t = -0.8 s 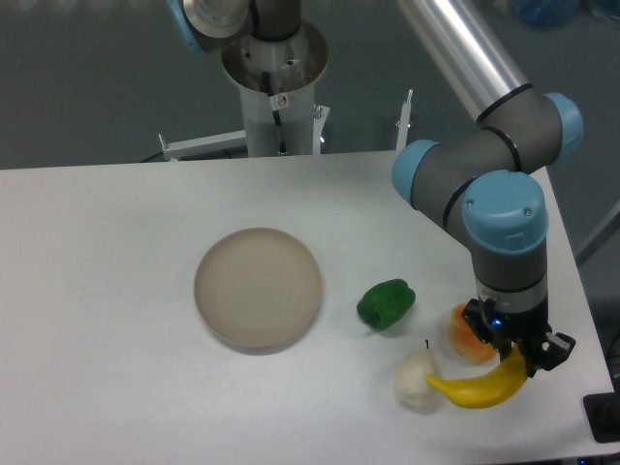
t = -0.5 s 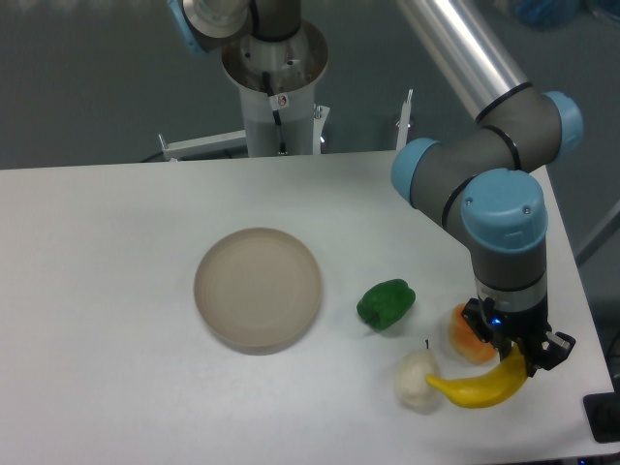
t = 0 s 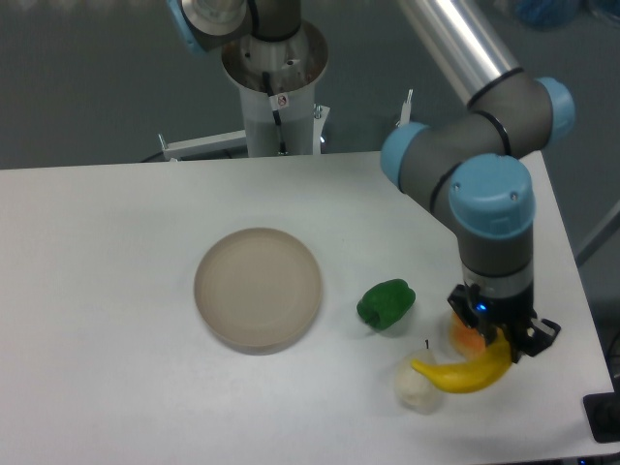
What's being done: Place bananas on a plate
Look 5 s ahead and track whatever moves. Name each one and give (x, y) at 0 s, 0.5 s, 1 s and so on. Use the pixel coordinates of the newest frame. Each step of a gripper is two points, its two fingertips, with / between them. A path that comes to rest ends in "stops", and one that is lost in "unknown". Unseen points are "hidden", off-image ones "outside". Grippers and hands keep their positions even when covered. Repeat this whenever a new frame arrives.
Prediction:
yellow banana: (480, 362) (413, 336) (346, 309) (287, 306) (260, 304) (259, 302) (259, 301) stops
gripper: (519, 360)/(497, 350) (462, 315)/(440, 307) (372, 288)/(351, 283) (294, 288)/(276, 282) (281, 290)/(264, 284) (281, 290)/(265, 284) (281, 292)/(265, 287) (282, 292)/(266, 286) (297, 296)/(252, 280) (335, 292)/(285, 279) (395, 292)/(341, 278)

